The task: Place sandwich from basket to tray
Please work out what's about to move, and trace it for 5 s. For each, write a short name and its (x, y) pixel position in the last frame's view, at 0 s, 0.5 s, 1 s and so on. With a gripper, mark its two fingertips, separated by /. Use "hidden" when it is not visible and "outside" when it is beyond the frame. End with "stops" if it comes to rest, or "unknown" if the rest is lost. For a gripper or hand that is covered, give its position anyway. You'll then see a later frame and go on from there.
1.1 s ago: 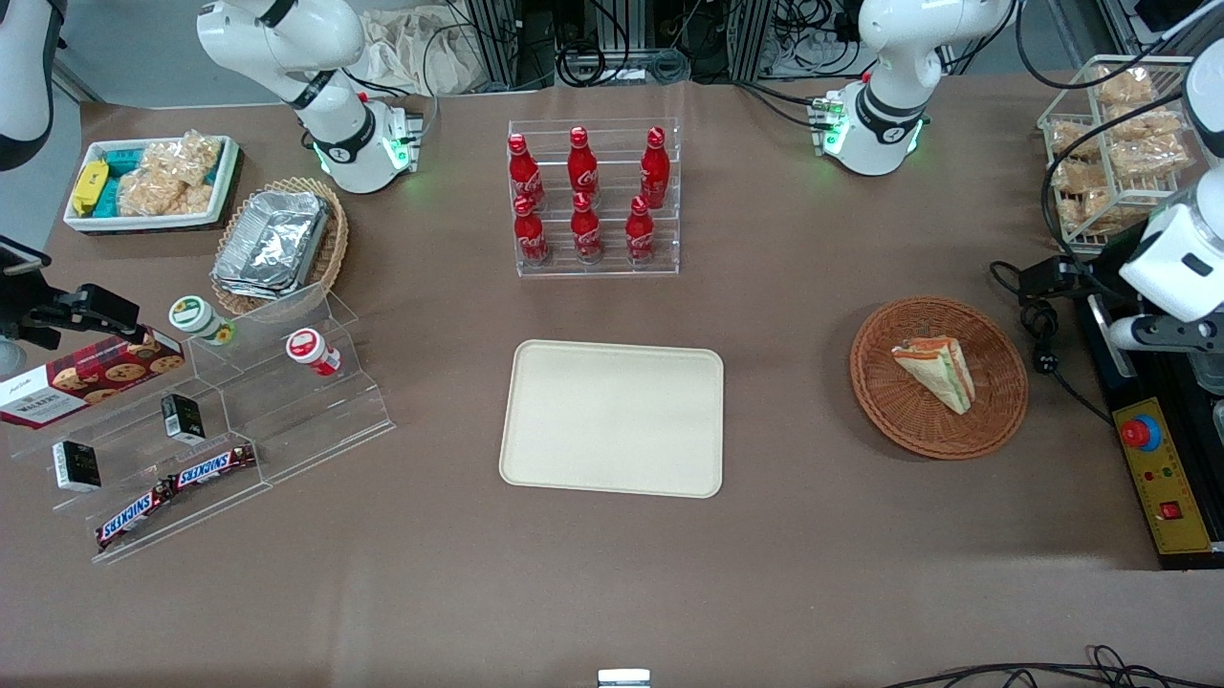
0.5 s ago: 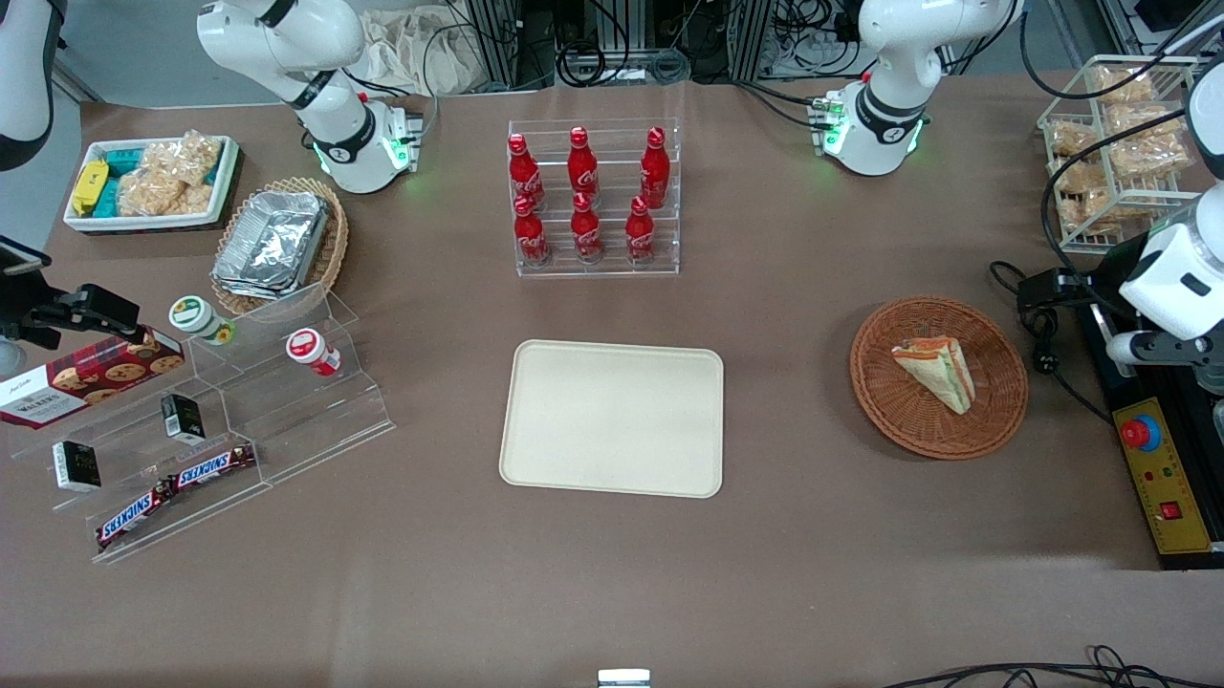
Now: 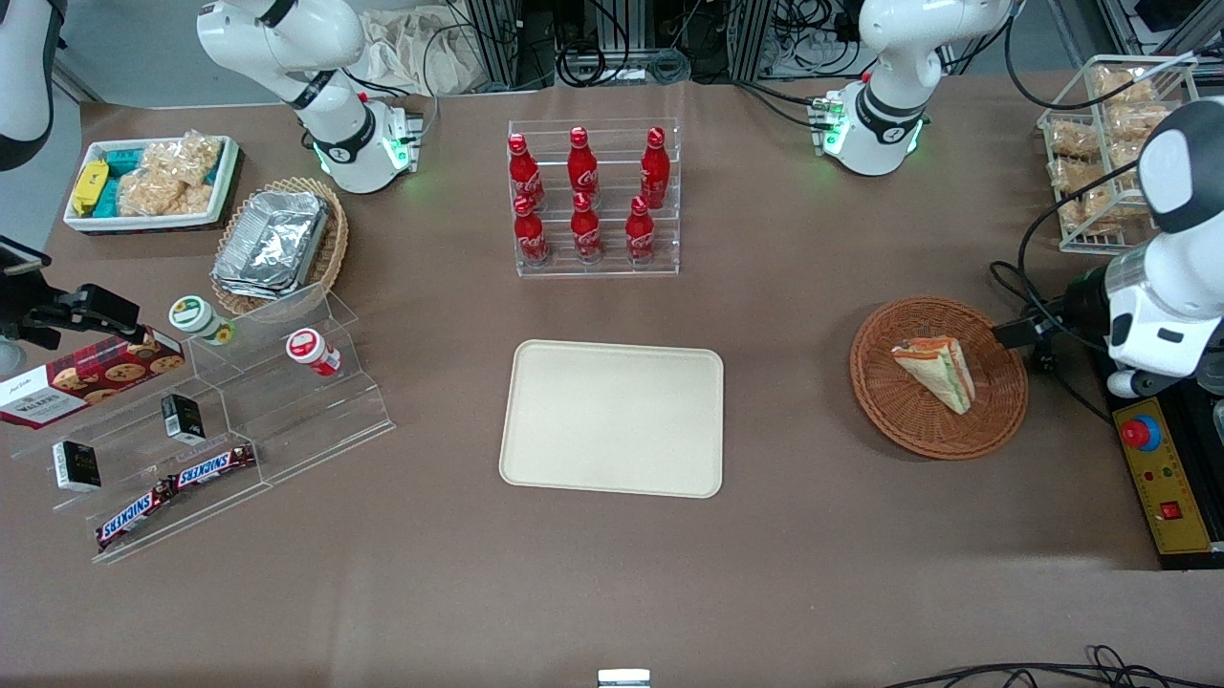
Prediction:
triangular sandwich: (937, 371) (937, 371) (937, 371) (937, 371) (937, 371) (937, 371) (948, 373) (977, 364) (897, 368) (812, 385) (727, 406)
gripper: (1003, 344)/(1057, 315) (974, 371)/(1011, 334) (959, 379)/(991, 340) (946, 381)/(976, 344) (936, 372)/(967, 337) (930, 376)/(955, 346) (943, 374)/(954, 361) (977, 361)/(985, 354) (913, 360)/(925, 354) (765, 362)/(777, 360) (708, 392)/(720, 391)

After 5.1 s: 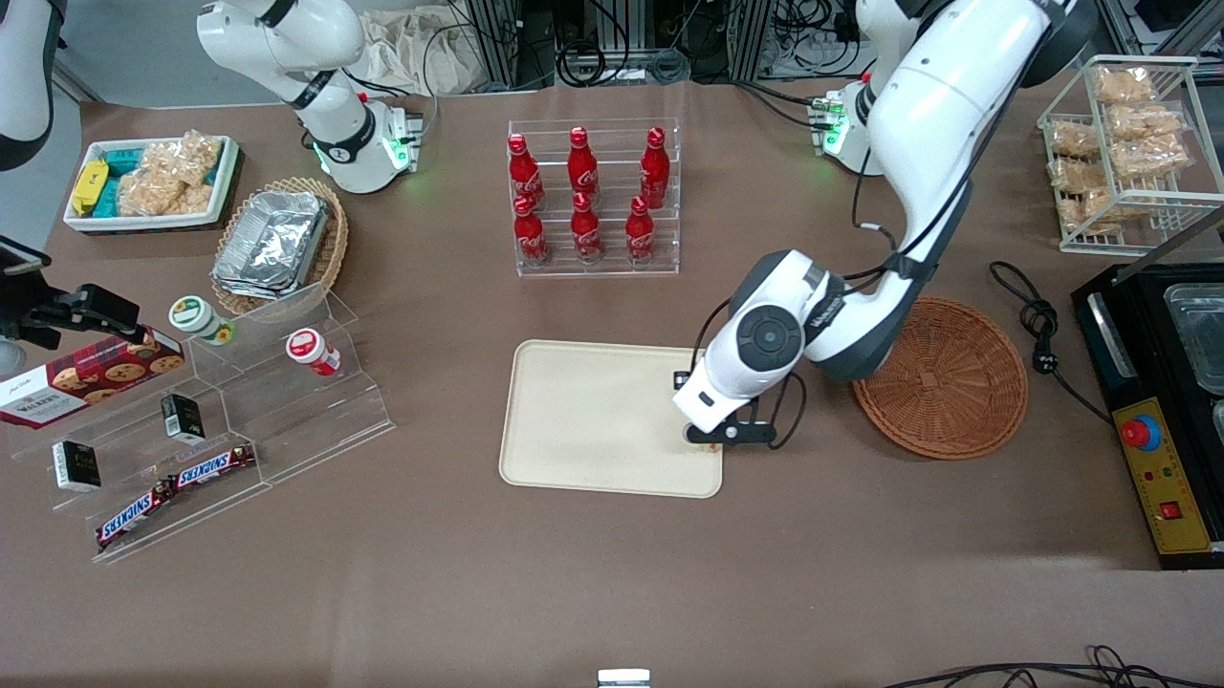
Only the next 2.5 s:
gripper: (700, 394)/(711, 394) (689, 405)/(700, 405) (681, 407)/(717, 409) (744, 401)/(804, 397) (844, 388)/(910, 375) (904, 357)/(970, 343)

